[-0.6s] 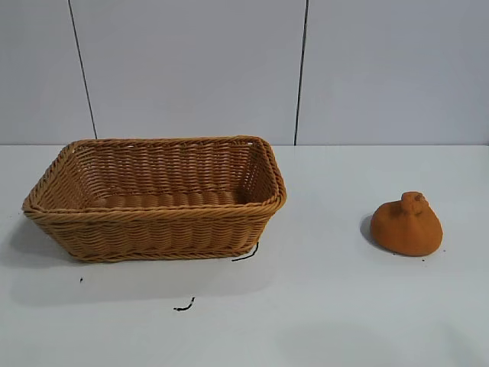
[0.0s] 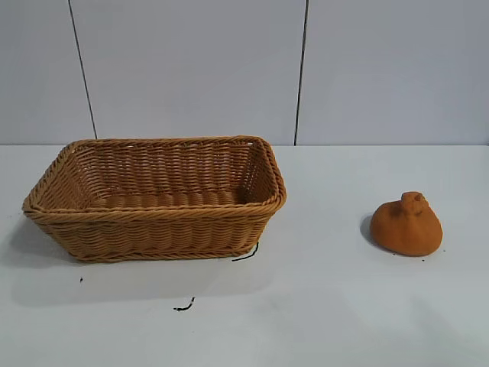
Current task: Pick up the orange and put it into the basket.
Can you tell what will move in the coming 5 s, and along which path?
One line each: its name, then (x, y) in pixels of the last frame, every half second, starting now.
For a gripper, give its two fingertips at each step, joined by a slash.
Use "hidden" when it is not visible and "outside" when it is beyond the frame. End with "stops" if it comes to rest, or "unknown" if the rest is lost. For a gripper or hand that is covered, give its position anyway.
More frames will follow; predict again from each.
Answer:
orange with knobby top: (407, 226) (407, 226) (407, 226) (407, 226) (408, 211) (416, 151) (384, 67) (263, 88) (165, 143) (168, 165) (172, 188)
black robot gripper: outside outside outside (390, 187)/(460, 192) (386, 214)/(440, 215) (408, 155)/(434, 148) (376, 71)/(401, 65) (256, 93)/(279, 87) (165, 141)/(188, 136) (204, 120)/(244, 115) (243, 100)/(299, 94)

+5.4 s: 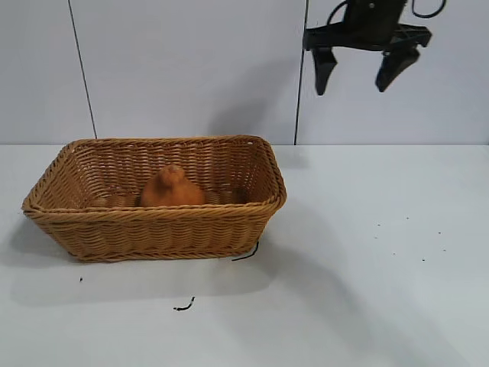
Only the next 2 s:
black robot gripper: (320, 95)/(381, 91) (366, 100)/(429, 98) (423, 157)/(487, 158) outside outside

